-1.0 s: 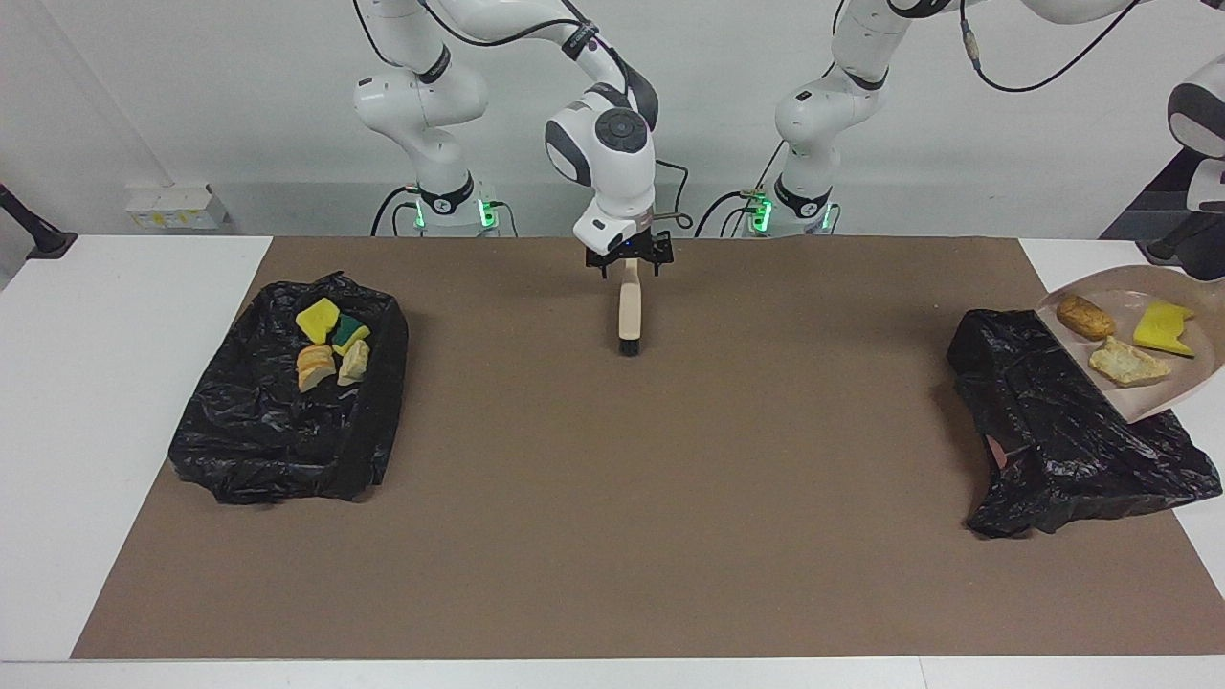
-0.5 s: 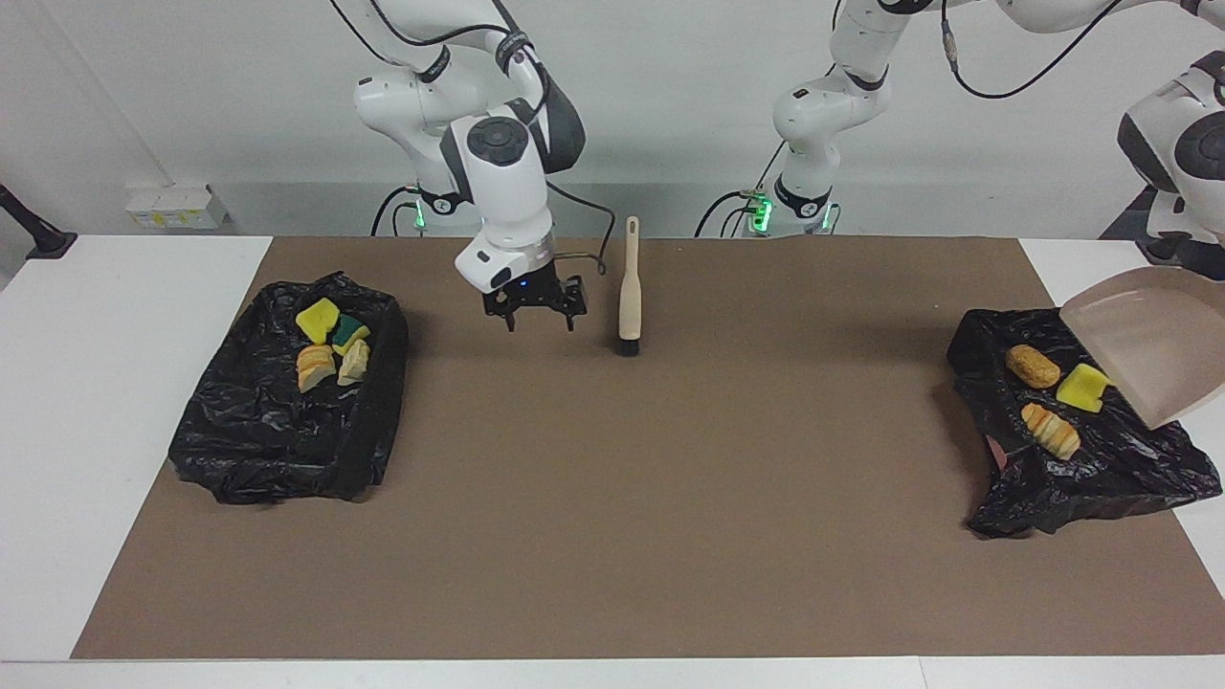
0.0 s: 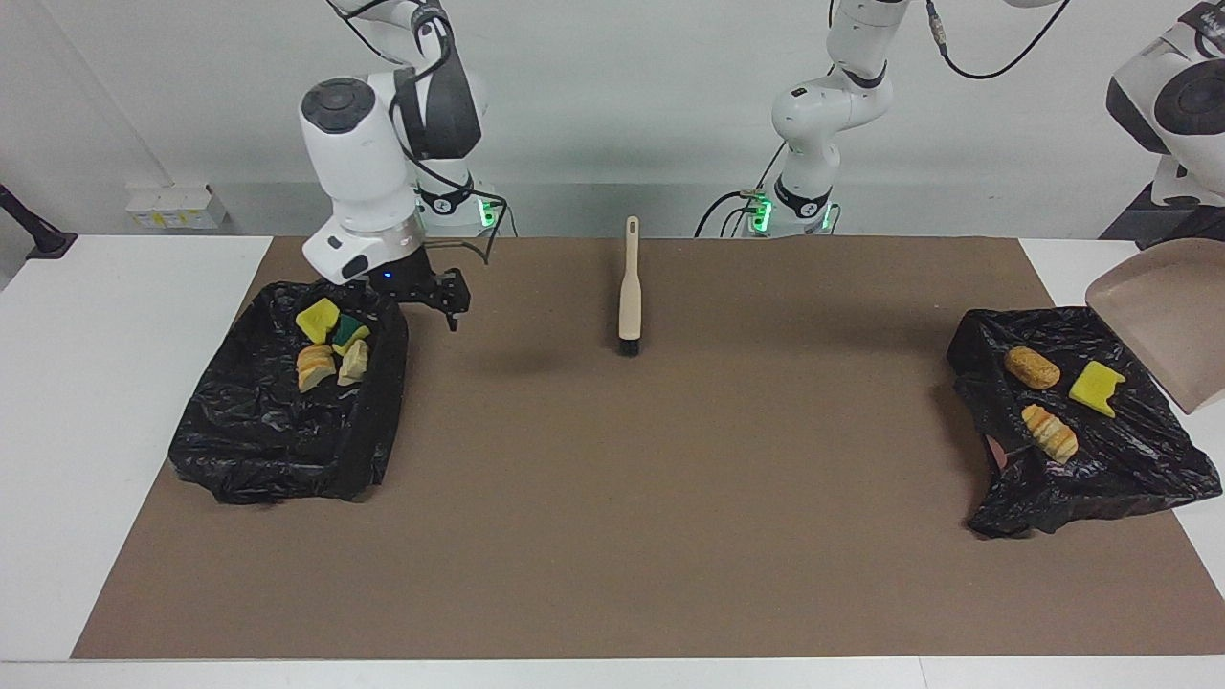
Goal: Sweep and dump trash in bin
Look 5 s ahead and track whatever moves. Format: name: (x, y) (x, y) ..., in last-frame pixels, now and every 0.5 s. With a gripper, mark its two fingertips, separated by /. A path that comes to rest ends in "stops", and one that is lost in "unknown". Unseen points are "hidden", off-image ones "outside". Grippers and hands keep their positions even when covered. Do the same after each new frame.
beige dustpan: (1179, 318) (1038, 369) (881, 414) (763, 451) (700, 476) (672, 483) (651, 488) stops
robot's left gripper: outside (1130, 282)/(1151, 295) (920, 325)/(941, 334) (762, 362)/(782, 365) (677, 389)/(695, 389) (626, 400)/(643, 399) (615, 402)/(648, 400) (691, 359)/(748, 356) (845, 263)/(912, 266) (916, 201)/(987, 206) (931, 212)/(1003, 216)
robot's right gripper: (390, 328)/(451, 327) (289, 272)/(356, 272) (260, 257)/(328, 257) (258, 239)/(328, 238) (264, 239)/(333, 238) stops

